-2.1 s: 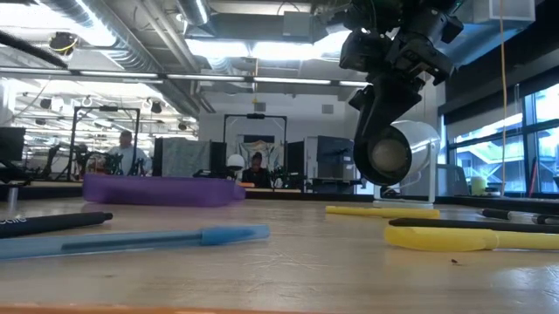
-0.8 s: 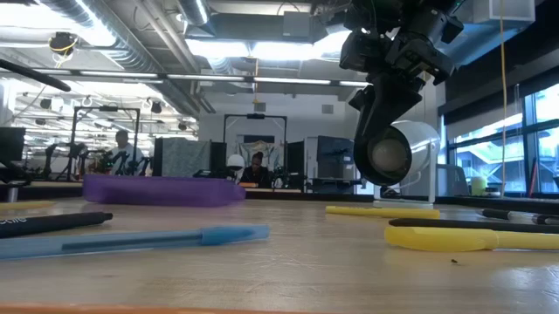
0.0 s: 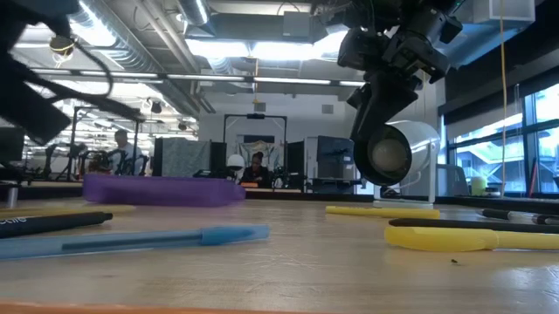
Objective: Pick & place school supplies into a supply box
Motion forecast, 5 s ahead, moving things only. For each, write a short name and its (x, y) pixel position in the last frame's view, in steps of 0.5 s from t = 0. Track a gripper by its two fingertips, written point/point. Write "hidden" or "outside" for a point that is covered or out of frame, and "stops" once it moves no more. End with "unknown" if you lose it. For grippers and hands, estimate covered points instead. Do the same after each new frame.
yellow wooden pencil: (59, 211) (122, 149) (153, 135) (162, 151) hidden hidden hidden hidden hidden hidden hidden
robot's left gripper: outside (61, 160)/(61, 160) (94, 145)/(94, 145) (112, 153)/(112, 153) (107, 173)/(106, 173) (105, 175)/(102, 177) (160, 139)/(161, 139) (199, 120)/(200, 118) stops
robot's right gripper: (359, 136)/(353, 140) (361, 136)/(355, 141) (364, 138)/(357, 142) (363, 138)/(358, 143) (362, 137)/(358, 143) (362, 137)/(358, 143) (379, 150)/(378, 155) (391, 160)/(392, 164) (410, 199)/(412, 199) (418, 199)/(418, 201) (405, 198)/(407, 199)

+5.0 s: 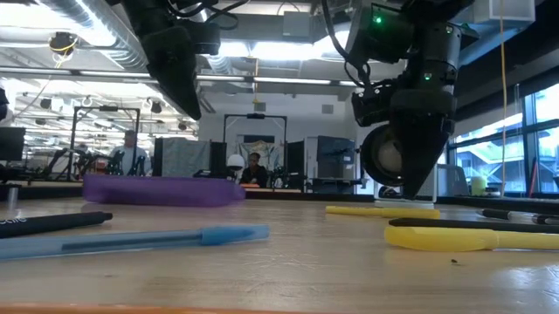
slim yellow highlighter: (383, 212) (383, 212) (383, 208) (305, 149) (266, 97) (249, 62) (245, 52) (245, 50) (242, 66) (222, 104) (174, 145)
robot's left gripper: (198, 118)/(198, 116) (199, 118)/(199, 116) (232, 120)/(232, 117) (231, 67)/(226, 59) (234, 98)/(232, 86) (237, 68)/(232, 55) (235, 40)/(231, 28) (242, 26)/(239, 19) (242, 42)/(242, 41) (227, 86)/(227, 85) (181, 146)/(181, 146)
robot's right gripper: (405, 198)/(407, 199) (416, 223)/(417, 221) (411, 220)/(412, 219) (326, 173)/(328, 175) (272, 118)/(276, 120) (253, 82)/(256, 87) (250, 78)/(253, 83) (249, 75)/(252, 80) (263, 87)/(265, 94) (353, 114)/(355, 121) (360, 116)/(362, 125)

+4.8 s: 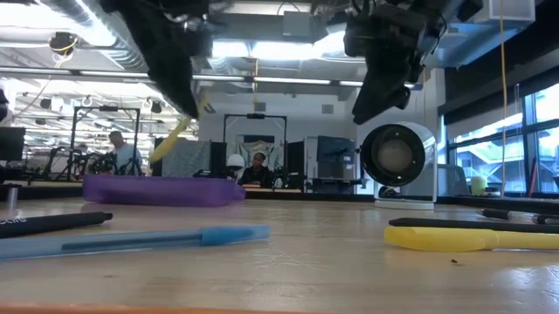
slim yellow highlighter: (179, 130) (166, 168) hidden hidden hidden hidden hidden hidden hidden hidden hidden
clear pen with black grip: (529, 218) (529, 218) (529, 218) (529, 218) (524, 217) (462, 169) (324, 51) (283, 40) (265, 56) (241, 79) (216, 102)
robot's left gripper: (196, 118)/(196, 118) (180, 167)/(179, 168) (176, 179)/(174, 180) (179, 160)/(178, 161) (191, 131)/(191, 132) (228, 90)/(229, 86) (230, 56)/(224, 43) (241, 28)/(231, 11) (269, 42)/(263, 30) (266, 50)/(265, 48) (239, 89)/(239, 87)
robot's right gripper: (354, 115)/(356, 123) (393, 115)/(396, 127) (502, 167)/(515, 168) (548, 227)/outside (551, 232)/(556, 232) (484, 205)/(487, 205) (306, 60)/(307, 64) (268, 28)/(269, 33) (256, 67)/(258, 71) (258, 73)/(259, 77) (318, 115)/(319, 128)

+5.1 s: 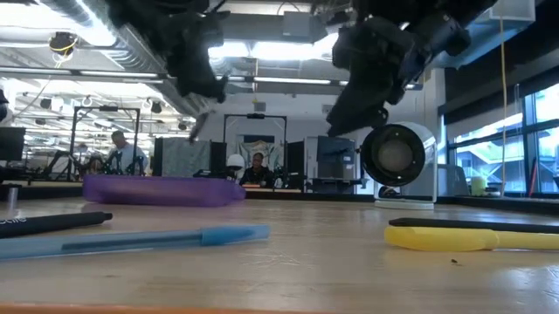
clear pen with black grip: (211, 107) (174, 151) (166, 168) hidden hidden hidden hidden hidden hidden hidden hidden
slim black pen: (479, 226) (479, 226) (479, 226) (479, 226) (479, 226) (468, 213) (443, 181) (417, 149) (374, 78) (307, 27) (277, 19)
robot's left gripper: (223, 100)/(223, 98) (194, 151)/(194, 151) (177, 176)/(176, 177) (176, 178)/(175, 179) (184, 155)/(183, 156) (189, 144)/(189, 144) (189, 144)/(189, 144) (206, 110)/(206, 108) (242, 72)/(240, 65) (256, 37)/(249, 26) (272, 15)/(265, 1)
robot's right gripper: (327, 121)/(328, 134) (370, 115)/(367, 139) (438, 154)/(429, 171) (510, 170)/(490, 182) (504, 174)/(488, 179) outside/(537, 230) outside/(549, 251) (505, 213)/(499, 211) (398, 92)/(398, 93) (314, 39)/(316, 41) (283, 29)/(285, 32)

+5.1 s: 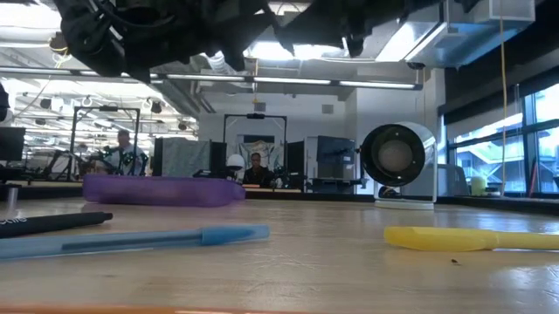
slim black pen: (273, 18) (271, 28) (257, 57) (201, 114) (159, 151) (155, 174) hidden hidden hidden hidden hidden
yellow highlighter with clip cap: (487, 239) (487, 239) (487, 239) (487, 239) (487, 239) (487, 239) (487, 239) (486, 239) (479, 237) (464, 214) (399, 101)
robot's left gripper: (273, 13)/outside (272, 10)/(271, 8) (272, 41)/(271, 39) (195, 117)/(195, 116) (162, 160)/(162, 160) (155, 182)/(154, 182) (156, 181)/(154, 182) (155, 181)/(153, 181) (153, 178)/(152, 179) (174, 140)/(174, 140) (234, 76)/(232, 71)
robot's right gripper: (280, 34)/(282, 37) (278, 42)/(279, 44) (309, 62)/(312, 72) (384, 114)/(382, 125) (467, 79)/(450, 116) (463, 113)/(442, 136) (483, 205)/(449, 208) (508, 254)/(457, 245) (472, 259)/(454, 252) (465, 251)/(455, 248) (404, 138)/(399, 138)

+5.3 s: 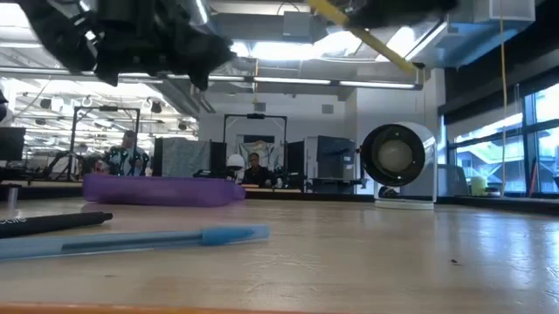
yellow highlighter with clip cap: (360, 33) (330, 30) (301, 27) (281, 28) (276, 33) (276, 33) (207, 94) (161, 137) (147, 159) (144, 167) hidden
robot's left gripper: (237, 51)/(232, 42) (257, 18)/(247, 6) (264, 4)/outside outside outside outside (235, 92)/(235, 90) (179, 128)/(179, 128) (177, 165)/(176, 165) (175, 159)/(175, 159) (200, 86)/(205, 80)
robot's right gripper: (346, 32)/(346, 33) (279, 5)/(280, 7) (271, 6)/(273, 9) (262, 22)/(264, 24) (261, 18)/(263, 21) (260, 21)/(267, 27) (315, 47)/(319, 60) (316, 55)/(319, 68) (327, 63)/(328, 80) (359, 102)/(357, 112) (416, 89)/(398, 102)

